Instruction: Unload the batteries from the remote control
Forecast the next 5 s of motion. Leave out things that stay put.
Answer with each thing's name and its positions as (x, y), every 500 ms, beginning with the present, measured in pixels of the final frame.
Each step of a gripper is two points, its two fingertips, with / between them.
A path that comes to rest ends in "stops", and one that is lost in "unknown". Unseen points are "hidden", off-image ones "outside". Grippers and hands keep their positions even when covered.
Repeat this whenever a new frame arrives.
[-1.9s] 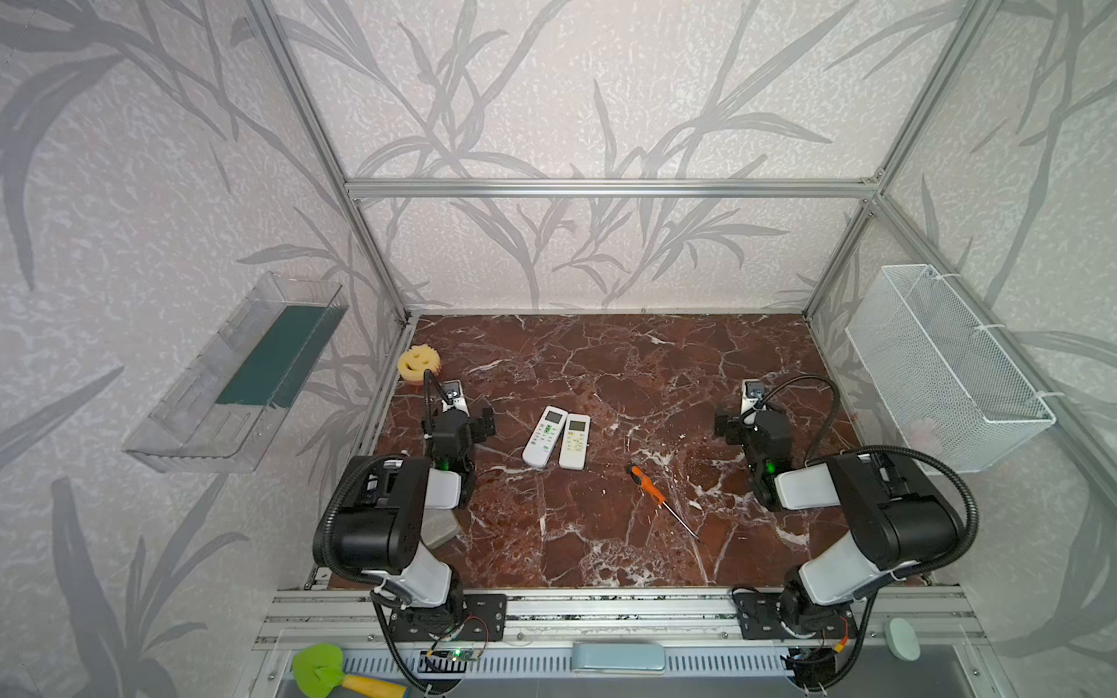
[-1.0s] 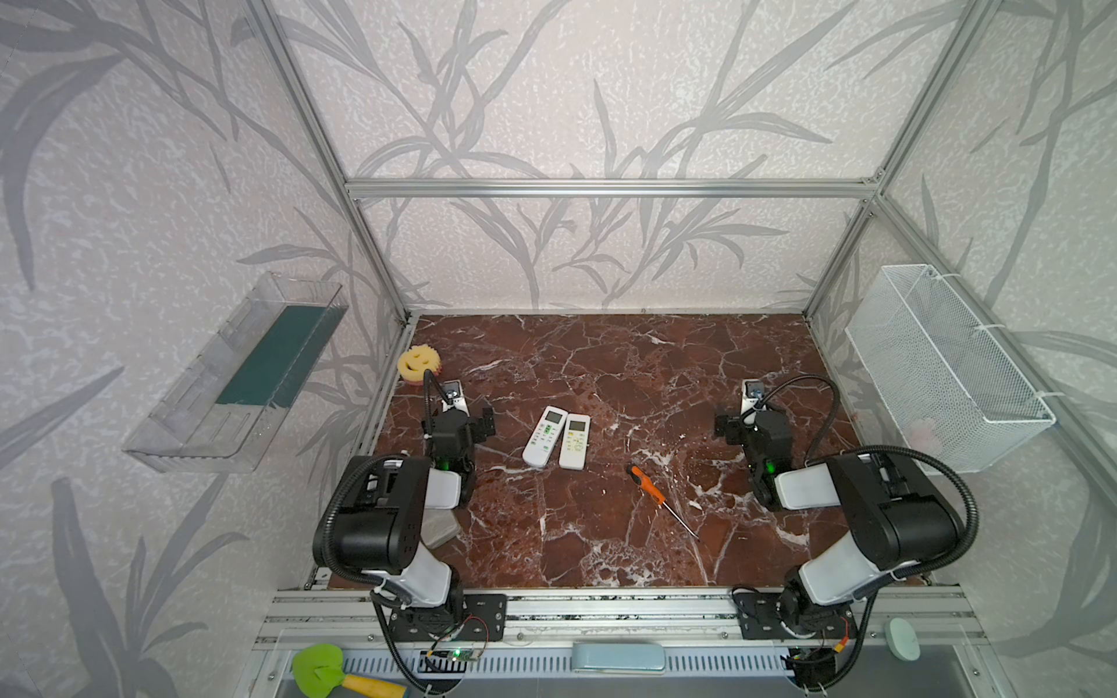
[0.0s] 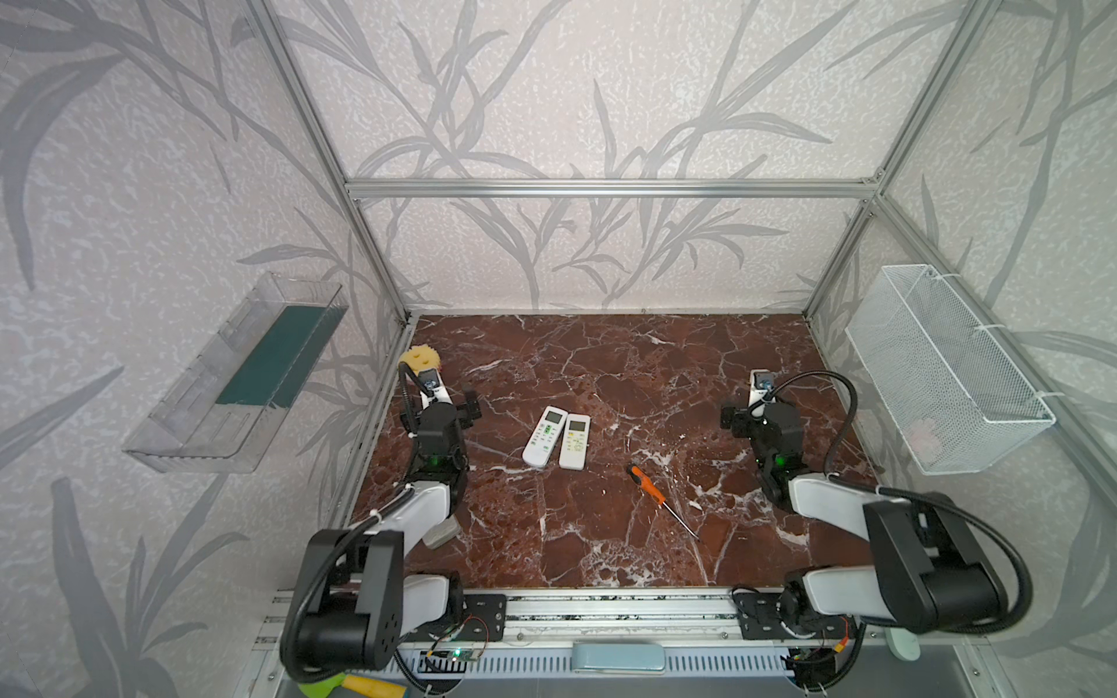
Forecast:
white remote control: (574, 441) (574, 441) (574, 441) (576, 440) (581, 435) (589, 424) (596, 421) (599, 421) (599, 417) (609, 414) (599, 417)
robot's left gripper: (416, 396)/(461, 384) (449, 377)/(486, 365) (562, 445)/(591, 447) (561, 452)/(591, 453) (575, 443)/(595, 443) (584, 426)/(604, 422) (590, 430)/(609, 423) (593, 428)/(612, 421) (592, 425)/(613, 417) (577, 421)/(614, 405) (566, 414)/(585, 389)
robot's right gripper: (726, 395)/(770, 394) (657, 416)/(687, 406) (614, 465)/(640, 454) (617, 479)/(635, 472) (613, 480)/(634, 476) (612, 459)/(630, 460) (598, 454)/(616, 455) (594, 448)/(602, 449) (598, 445)/(603, 445) (617, 441)/(623, 438) (621, 445)/(625, 440)

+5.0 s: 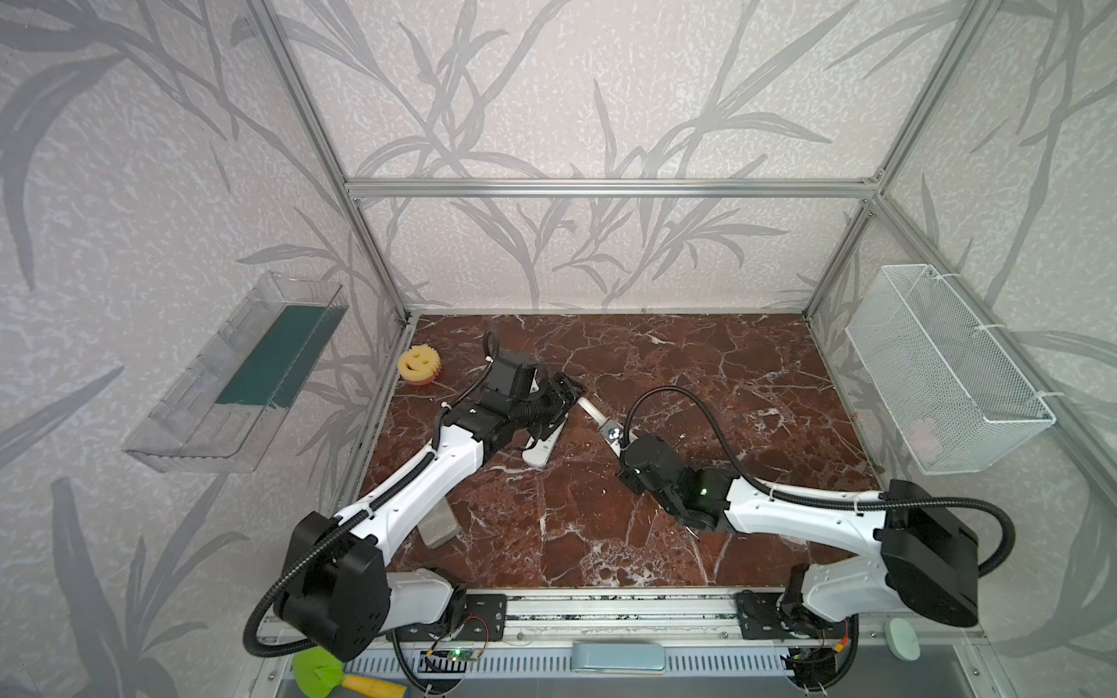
white remote control: (599, 417) (600, 427) (605, 426) (610, 411) (614, 392) (614, 387) (613, 384) (613, 390) stops
white battery cover: hidden hidden (620, 437) (624, 425) (630, 407) stops
robot's left gripper: (566, 414)/(585, 389) (585, 421)/(590, 412) (591, 414)/(593, 410) (595, 398)/(597, 395) (598, 381)/(599, 379) (598, 375)/(599, 374) (595, 373)/(596, 372) (595, 379)/(597, 378) stops
robot's right gripper: (621, 445)/(625, 440) (619, 450)/(623, 444) (611, 453)/(631, 427) (648, 407)/(675, 403) (640, 398)/(656, 406) (626, 398)/(635, 405) (626, 395)/(631, 401) (630, 402)/(636, 407) stops

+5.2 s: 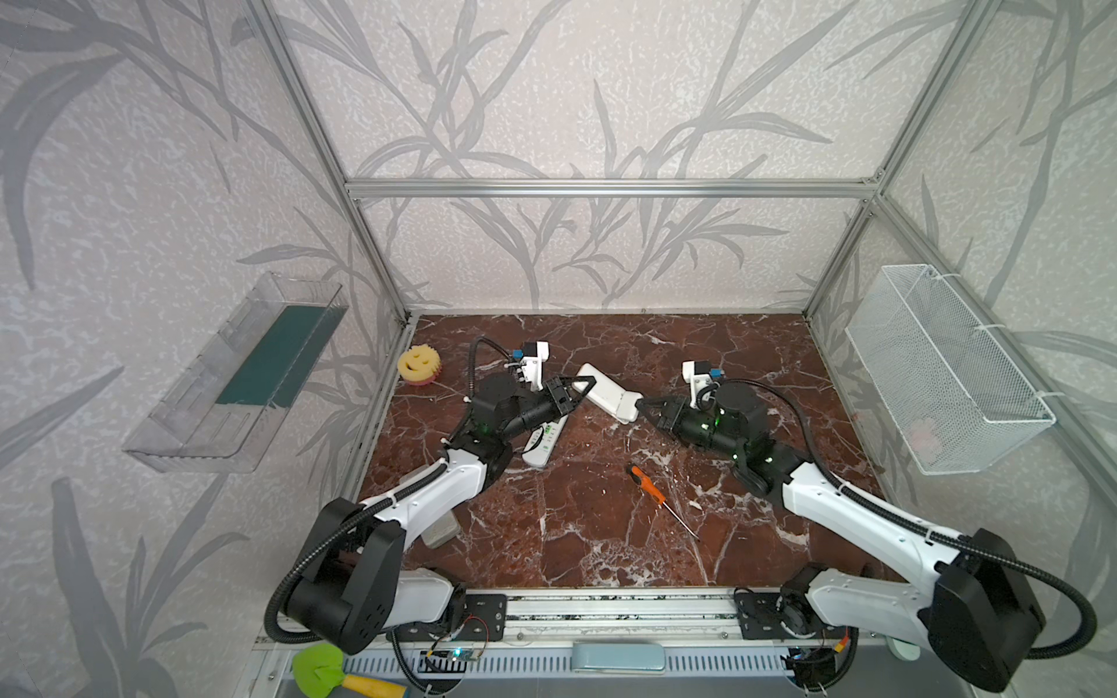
white remote control: (607, 393) (607, 394) (610, 423) (612, 457) (607, 480) (613, 463) (612, 454) stops
white battery cover: (628, 408) (631, 410) (654, 432) (677, 454) hidden hidden hidden hidden (679, 464) stops
orange-handled screwdriver: (658, 496) (658, 496) (658, 496) (658, 496) (658, 496) (661, 498) (664, 493) (658, 464) (651, 429) (630, 426) (627, 429)
small dark battery: hidden (625, 412) (625, 442) (624, 478) (618, 501) (623, 484) (620, 475) stops
robot's left gripper: (592, 383)/(594, 382) (593, 384)/(595, 383) (598, 401)/(600, 400) (601, 446)/(603, 444) (601, 461)/(604, 460) (609, 445)/(611, 443) (602, 438)/(608, 435) (590, 434)/(603, 429) (576, 417)/(593, 417) (600, 406)/(617, 423) (617, 408)/(629, 424)
robot's right gripper: (636, 404)/(637, 406) (634, 405)/(634, 405) (659, 412)/(659, 412) (672, 454)/(672, 454) (666, 460)/(686, 458) (639, 488)/(658, 481) (648, 484)/(654, 482) (651, 450)/(659, 447) (642, 424)/(650, 421) (623, 423)/(629, 419) (616, 433)/(621, 428)

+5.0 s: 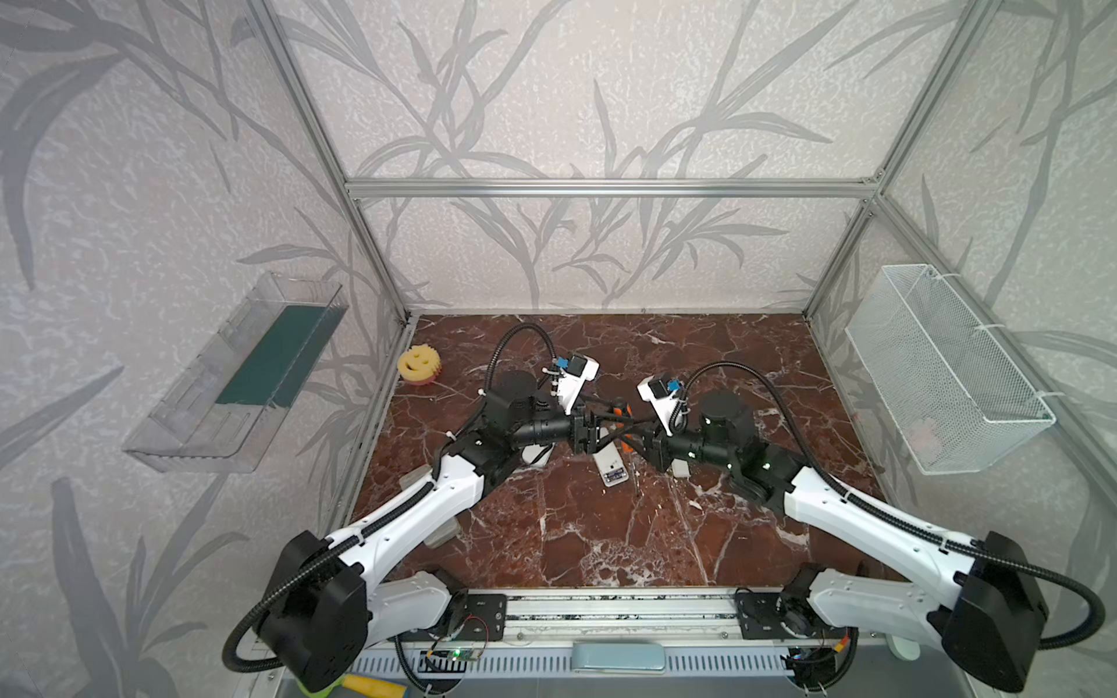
orange-handled screwdriver: (627, 429) (625, 435) (624, 435) (623, 436) (631, 429) (647, 412) (653, 394) (660, 377) (668, 375) (656, 407) (663, 407)
robot's left gripper: (617, 408)/(629, 423) (623, 413)/(631, 419) (622, 414)/(627, 416) (620, 410)/(625, 413) (625, 418)/(629, 421) (607, 412)/(622, 423) (640, 434)/(657, 449) (650, 429)/(651, 429) (654, 434)/(654, 434) (643, 437)/(648, 449) (623, 455)/(641, 480)
robot's right gripper: (616, 433)/(621, 428) (617, 438)/(621, 432) (620, 450)/(630, 437) (623, 459)/(629, 450) (617, 446)/(620, 443) (644, 411)/(650, 410) (648, 392)/(655, 392) (647, 389)/(671, 387) (647, 386)/(657, 375) (634, 397)/(638, 392) (645, 407)/(656, 404)

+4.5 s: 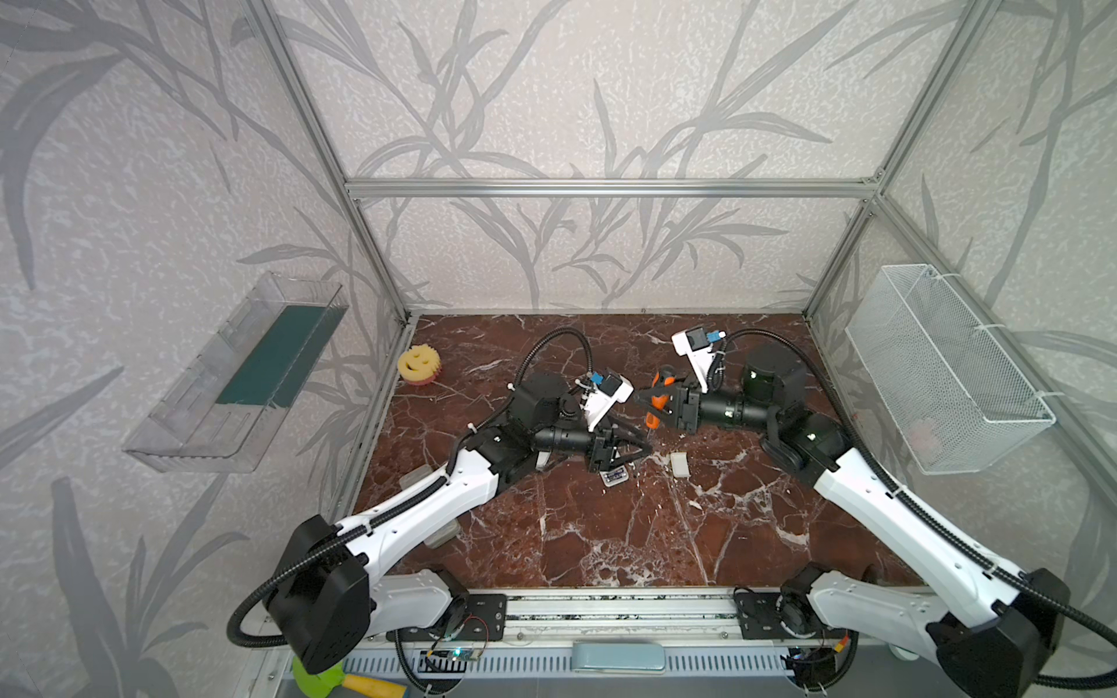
orange-handled screwdriver: (656, 407) (663, 407) (666, 409) (657, 417) (654, 425) (650, 433) (645, 438) stops
robot's left gripper: (643, 437)/(648, 449) (623, 455)/(641, 480) (642, 447)/(654, 460) (644, 452)/(645, 452) (632, 444)/(639, 454) (589, 428)/(615, 443) (582, 477)/(602, 473) (597, 477)/(613, 473) (599, 474)/(611, 470) stops
robot's right gripper: (634, 397)/(638, 392) (645, 407)/(656, 404) (644, 399)/(654, 399) (643, 401)/(661, 402) (638, 419)/(642, 419) (640, 440)/(647, 437) (630, 450)/(637, 447) (626, 441)/(633, 439) stops

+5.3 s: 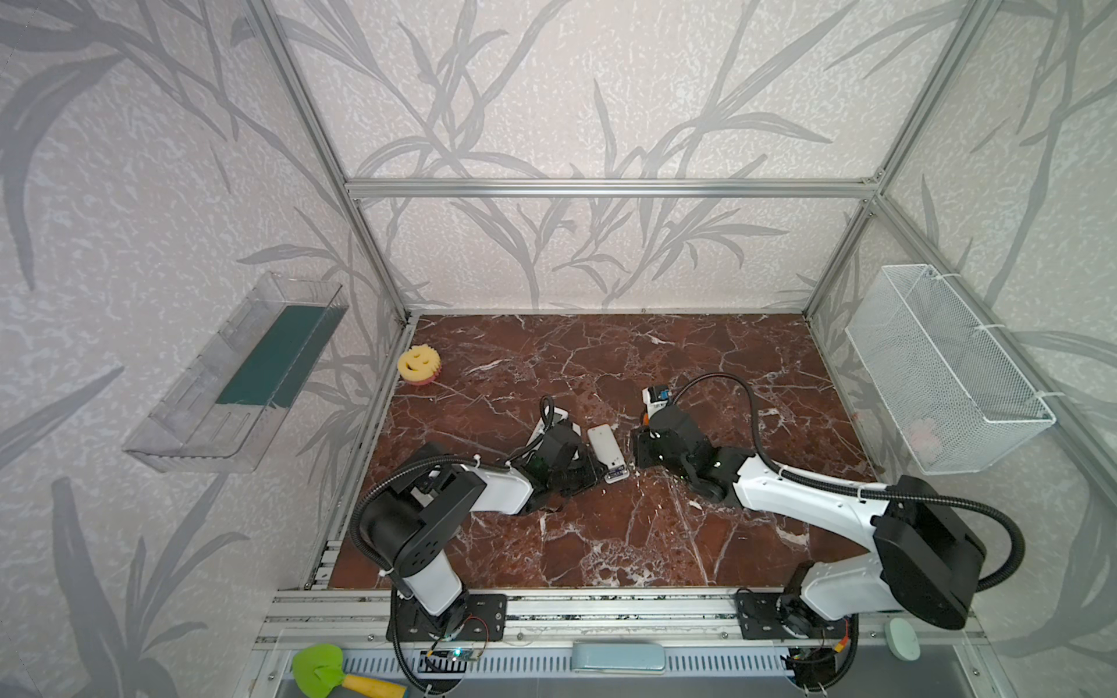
orange-handled screwdriver: (642, 435) (658, 426) (654, 428) (666, 427) (674, 449) (679, 485) (681, 496) (687, 494) (682, 470) (650, 404) (611, 373)
small dark battery: (616, 473) (616, 473) (621, 470) (634, 479) (662, 519) (677, 553) (675, 561) stops
robot's left gripper: (605, 473)/(609, 471) (605, 473)/(609, 471) (607, 472)/(611, 470) (608, 472)/(612, 470) (609, 471)/(613, 469) (607, 475)/(612, 473) (605, 477)/(609, 475) (604, 477)/(609, 475) (602, 477)/(607, 476) (594, 432)/(603, 430) (588, 404)/(597, 402)
robot's right gripper: (630, 434)/(637, 433) (645, 427)/(651, 429) (643, 420)/(649, 423) (650, 426)/(656, 428) (662, 446)/(669, 447) (671, 525)/(677, 521) (669, 511)/(676, 507) (678, 510)/(685, 507) (674, 495)/(681, 492) (638, 408)/(645, 407) (599, 387)/(606, 385)

